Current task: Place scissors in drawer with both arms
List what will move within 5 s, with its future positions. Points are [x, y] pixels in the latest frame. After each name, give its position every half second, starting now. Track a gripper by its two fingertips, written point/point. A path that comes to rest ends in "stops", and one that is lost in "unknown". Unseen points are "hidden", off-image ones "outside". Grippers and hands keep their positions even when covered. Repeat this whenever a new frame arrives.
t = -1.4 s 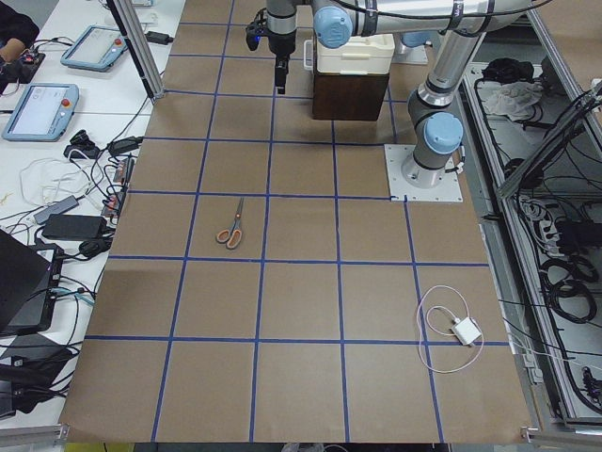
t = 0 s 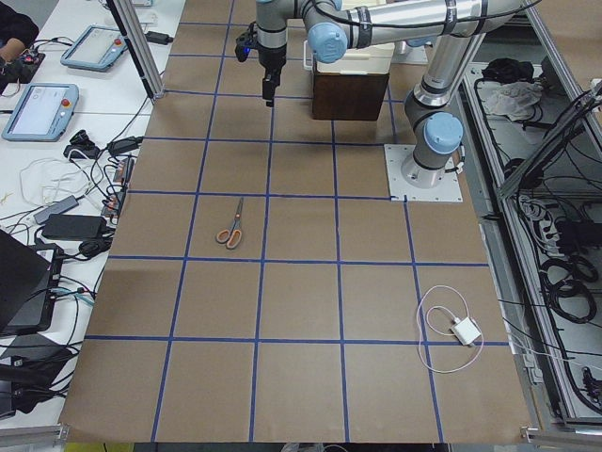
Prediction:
orange-handled scissors: [232, 227] [232, 227] [232, 227] [232, 227] [232, 227] [232, 227] [232, 227] [232, 227] [231, 228] [228, 226] [227, 206]
robot's left gripper: [270, 107]/[276, 88] [257, 140]/[272, 121] [248, 164]/[271, 149] [237, 188]/[264, 180] [229, 204]/[256, 202] [224, 217]/[251, 219] [221, 218]/[246, 222] [220, 220]/[245, 224] [222, 222]/[244, 225] [229, 224]/[238, 226] [226, 211]/[235, 213]
robot's right gripper: [283, 13]/[274, 3] [293, 20]/[277, 12] [291, 26]/[270, 21] [296, 29]/[274, 27] [295, 37]/[272, 38] [297, 45]/[275, 48] [299, 50]/[277, 55] [303, 51]/[282, 58] [305, 52]/[284, 60] stops

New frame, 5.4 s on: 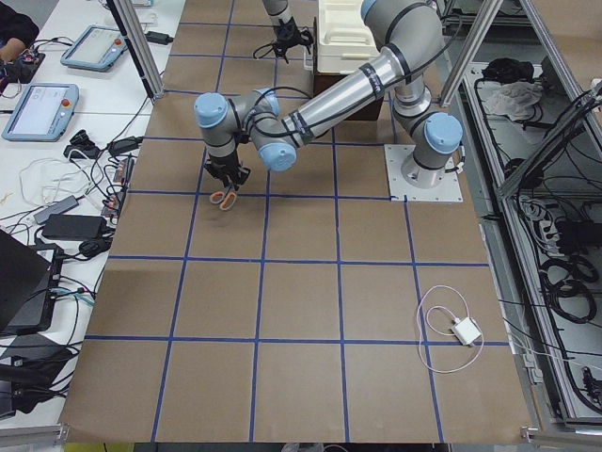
orange-handled scissors: [227, 190] [230, 186] [233, 182] [235, 180] [235, 180] [235, 181] [235, 181] [235, 181] [235, 179] [235, 175] [234, 170]
wooden drawer with white handle: [336, 63] [336, 63] [336, 63] [331, 63] [323, 62] [314, 62] [305, 63] [296, 63] [291, 63] stops
robot's left gripper: [229, 187]/[237, 189] [235, 176]/[244, 178] [237, 176]/[246, 178] [237, 177]/[246, 179] [237, 177]/[246, 179] [237, 177]/[246, 179] [237, 178]/[247, 179] [237, 177]/[247, 179] [238, 177]/[247, 179] [237, 175]/[246, 177] [236, 168]/[245, 170]
robot's right gripper: [309, 56]/[289, 64] [308, 59]/[288, 67] [306, 61]/[285, 68] [299, 63]/[278, 69] [290, 67]/[269, 72] [284, 67]/[263, 72] [274, 67]/[253, 71] [263, 65]/[242, 67] [258, 67]/[236, 68] [258, 65]/[236, 66] [263, 51]/[240, 52]

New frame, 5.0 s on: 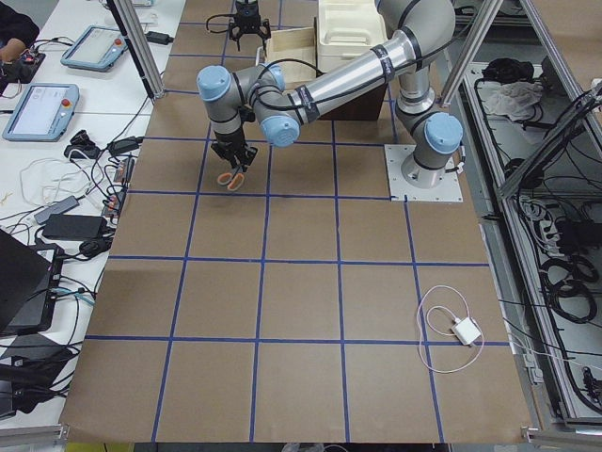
orange-handled scissors: [234, 171] [240, 142] [245, 112] [255, 88] [269, 69] [279, 63] [288, 65] [291, 69] stops
robot's left gripper: [236, 168]/[245, 170] [236, 148]/[245, 149] [241, 115]/[250, 117] [253, 81]/[261, 82] [267, 64]/[276, 65] [280, 61]/[288, 61] [289, 65]/[296, 65] [291, 64]/[299, 64] [282, 57]/[302, 54] [265, 51]/[284, 41] [262, 62]/[270, 44]
robot's right gripper: [263, 52]/[240, 53] [267, 24]/[244, 23] outside outside outside outside outside outside outside outside outside

